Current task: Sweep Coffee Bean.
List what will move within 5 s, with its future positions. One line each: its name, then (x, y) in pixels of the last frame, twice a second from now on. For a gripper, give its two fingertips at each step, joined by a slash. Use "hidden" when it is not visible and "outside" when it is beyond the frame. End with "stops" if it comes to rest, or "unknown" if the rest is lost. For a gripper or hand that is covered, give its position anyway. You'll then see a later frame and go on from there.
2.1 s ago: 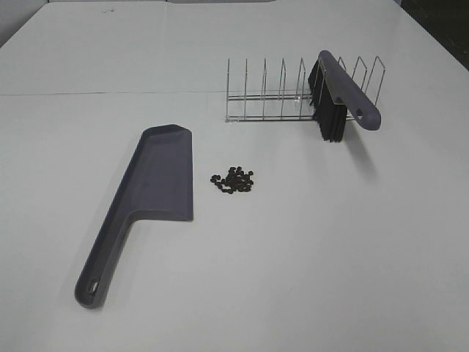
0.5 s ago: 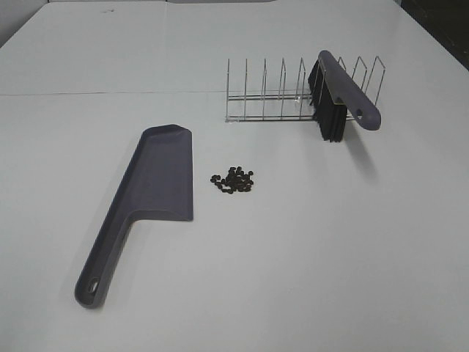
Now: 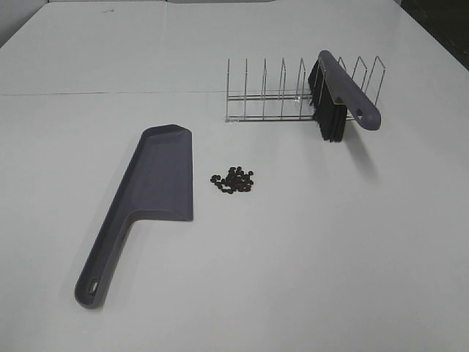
grey dustpan: (144, 200) (144, 200) (144, 200) (144, 200) (144, 200) (144, 200) (144, 200) (142, 203) (136, 206) (128, 204) (126, 207)
left gripper: outside outside outside outside (12, 217)/(65, 222) (55, 229)/(111, 233) (89, 233)/(133, 239) (98, 233)/(124, 240) (89, 234)/(116, 242) (79, 229)/(107, 237) (77, 231)/(105, 240)

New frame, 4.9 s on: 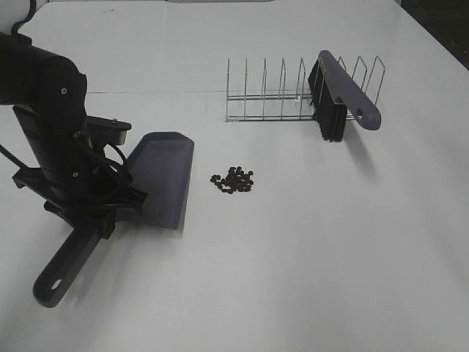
grey dustpan: (127, 205) (124, 209) (124, 210) (124, 209) (124, 209) (127, 205) (132, 202) (136, 202) (139, 206) stops
grey hand brush with black bristles: (341, 95) (341, 95) (341, 95) (341, 95) (343, 95) (343, 87) (360, 88) (378, 97) (381, 130) (310, 152) (229, 173)
left gripper: (78, 230)/(106, 238) (74, 234)/(102, 243) (75, 234)/(103, 243) (74, 234)/(102, 243) (74, 234)/(102, 243) (79, 230)/(107, 239) (84, 226)/(111, 235) (89, 225)/(115, 234) (92, 233)/(118, 242) stops
right gripper: outside (370, 69)/(440, 71) (332, 82)/(384, 85) (319, 94)/(359, 97) (329, 99)/(350, 100) (329, 90)/(350, 90) (341, 96)/(366, 94) (356, 109)/(383, 106) (361, 140)/(386, 135) (290, 157)/(317, 154) (207, 173)/(236, 171)

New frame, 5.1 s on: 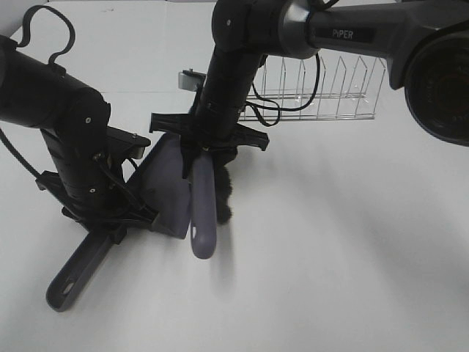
grey hand brush with black bristles: (207, 179) (180, 148) (216, 122) (349, 152) (363, 153) (347, 147) (266, 166) (195, 152) (240, 145) (342, 142) (377, 158)
right gripper: (185, 177)/(215, 175) (163, 142)/(191, 140) (201, 121)/(231, 119) (327, 153)/(358, 149) (342, 156)/(370, 151) (328, 151)/(354, 146) (251, 173)/(276, 167) (180, 157)/(207, 151) (223, 150)/(251, 145) (322, 148)/(350, 143) (360, 164)/(386, 159)

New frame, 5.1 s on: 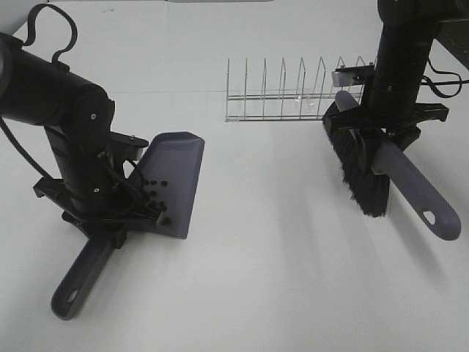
grey dustpan: (138, 210) (136, 211) (136, 212) (135, 213) (133, 215) (132, 216) (132, 206) (131, 196) (131, 186) stops
grey hand brush with black bristles: (382, 164) (370, 141) (356, 128) (346, 117) (343, 110) (338, 113) (339, 109) (341, 105) (342, 100) stops
pile of coffee beans: (149, 200) (148, 202) (148, 202) (147, 203) (145, 205) (144, 205) (143, 196) (141, 187) (140, 177) stops
left gripper: (92, 240)/(118, 249) (90, 241)/(116, 250) (89, 242)/(116, 251) (88, 243)/(114, 252) (85, 245)/(111, 255) (84, 246)/(111, 256) (86, 237)/(112, 245) (87, 227)/(113, 234) (89, 217)/(114, 222) (77, 217)/(121, 224) (46, 187)/(93, 194)
right gripper: (366, 170)/(391, 164) (354, 148)/(379, 144) (341, 134)/(365, 131) (331, 122)/(356, 121) (329, 115)/(354, 114) (326, 117)/(351, 117) (337, 88)/(370, 91) (349, 57)/(391, 63) (361, 26)/(411, 35) (380, 10)/(427, 42) (392, 0)/(437, 45)

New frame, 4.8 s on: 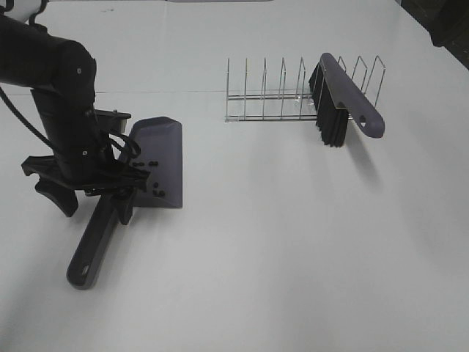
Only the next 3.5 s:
left gripper: (70, 216)/(125, 224) (12, 142)/(46, 147) outside outside outside outside outside outside

